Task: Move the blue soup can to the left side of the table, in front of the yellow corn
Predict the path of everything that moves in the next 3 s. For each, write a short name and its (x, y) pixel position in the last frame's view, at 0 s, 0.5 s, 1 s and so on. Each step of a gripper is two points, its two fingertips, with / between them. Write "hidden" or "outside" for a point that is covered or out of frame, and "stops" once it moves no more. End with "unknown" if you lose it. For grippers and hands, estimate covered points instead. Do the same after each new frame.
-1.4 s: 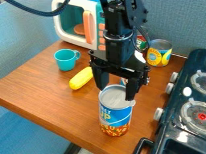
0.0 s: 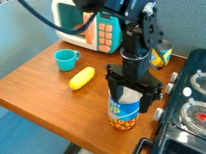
blue alphabet soup can: (124, 105) (125, 104) (121, 101) (80, 91) (66, 88) stops
black robot gripper: (116, 101)/(143, 113) (118, 99)/(143, 110) (111, 93)/(134, 104) (70, 84)/(93, 94) (56, 80)/(79, 89) (65, 74)/(90, 75) (64, 65)/(88, 63)

